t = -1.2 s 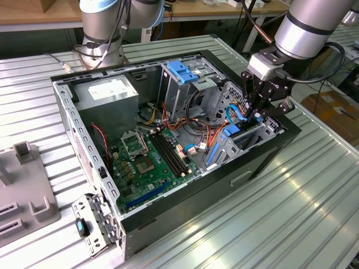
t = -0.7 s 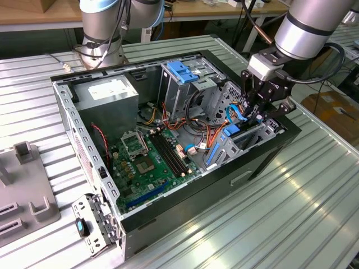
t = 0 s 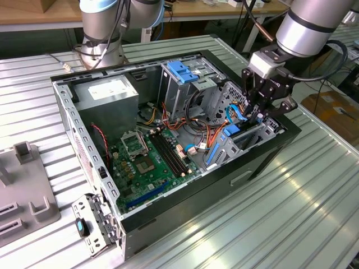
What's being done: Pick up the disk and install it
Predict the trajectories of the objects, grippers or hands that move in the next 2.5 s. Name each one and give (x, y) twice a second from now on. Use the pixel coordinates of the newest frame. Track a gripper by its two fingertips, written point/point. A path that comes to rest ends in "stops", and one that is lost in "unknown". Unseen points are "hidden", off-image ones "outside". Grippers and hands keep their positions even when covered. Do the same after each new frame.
gripper: (248, 114)/(254, 120) (250, 111)/(256, 117) stops

